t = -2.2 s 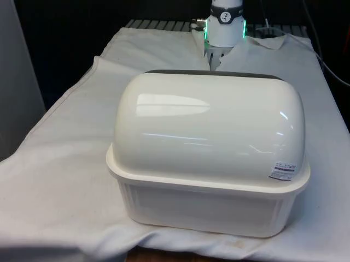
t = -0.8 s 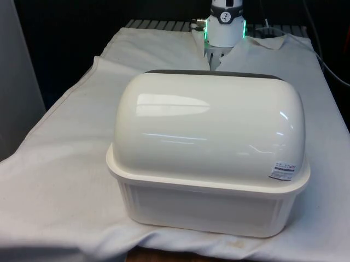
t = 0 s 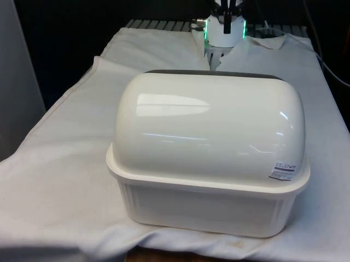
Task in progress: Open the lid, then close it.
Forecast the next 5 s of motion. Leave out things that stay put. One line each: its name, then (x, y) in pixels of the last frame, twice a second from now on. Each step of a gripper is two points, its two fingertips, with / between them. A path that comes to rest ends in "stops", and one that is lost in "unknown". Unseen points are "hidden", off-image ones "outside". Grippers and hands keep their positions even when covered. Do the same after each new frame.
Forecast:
black robot gripper: (225, 33)/(229, 33) (219, 49)/(222, 49) (212, 65)/(216, 65) (207, 79)/(211, 79) (206, 85)/(210, 85) (206, 90)/(209, 90) (205, 94)/(209, 94) (206, 94)/(210, 94) (206, 94)/(210, 94) (206, 92)/(210, 92) (206, 84)/(210, 84)

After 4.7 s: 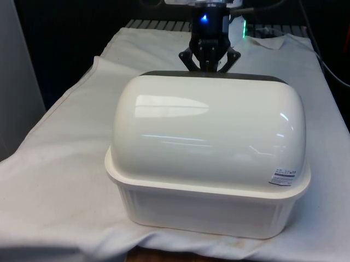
black robot gripper: (206, 90)/(211, 90) (206, 79)/(210, 79) (205, 73)/(209, 73) (201, 68)/(206, 68) (200, 62)/(205, 62) (195, 53)/(201, 53) (197, 56)/(203, 56) (200, 68)/(207, 68) (201, 73)/(207, 73) (204, 74)/(210, 74) (208, 75)/(213, 75)

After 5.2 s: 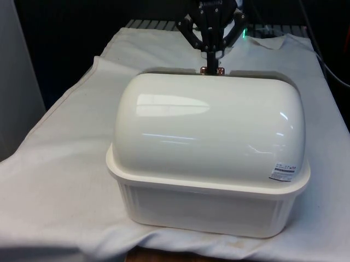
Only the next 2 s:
gray translucent lid with copper handle: (213, 86) (217, 92) stops
black robot gripper: (209, 76)/(215, 76) (214, 79)/(220, 79) (220, 79)/(225, 79) (227, 61)/(232, 61) (234, 42)/(238, 42)

